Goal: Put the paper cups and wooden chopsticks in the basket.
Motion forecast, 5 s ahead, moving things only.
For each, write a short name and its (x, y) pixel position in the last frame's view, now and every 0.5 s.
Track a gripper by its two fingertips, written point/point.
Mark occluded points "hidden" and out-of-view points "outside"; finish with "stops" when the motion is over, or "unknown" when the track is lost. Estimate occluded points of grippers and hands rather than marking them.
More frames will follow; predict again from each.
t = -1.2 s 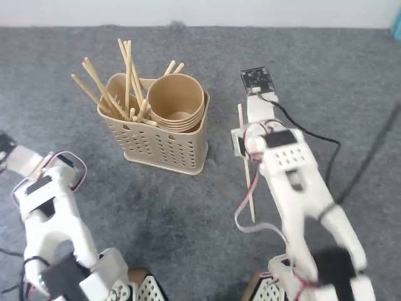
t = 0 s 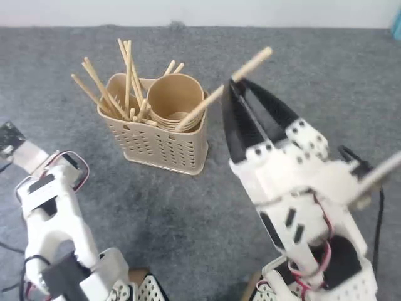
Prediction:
wooden chopstick: (222, 90) (169, 47) (145, 58) (142, 75) (138, 78) stops
left gripper: (69, 169)/(72, 167) (71, 168)/(74, 166) (71, 168)/(74, 166) (71, 168)/(74, 166) (71, 168)/(74, 166) (71, 167)/(75, 166) (85, 164)/(88, 162) (98, 157)/(101, 156) (112, 162)/(116, 161) (115, 179)/(119, 178) (111, 196)/(115, 194)
right gripper: (227, 85)/(236, 78) (186, 17)/(194, 14) (153, 21)/(165, 21) (166, 45)/(186, 44) (230, 82)/(245, 80) (318, 132)/(321, 132) (320, 156)/(323, 156) (318, 157)/(322, 156) (305, 191)/(309, 191) (301, 213)/(305, 213) (302, 221)/(306, 221)

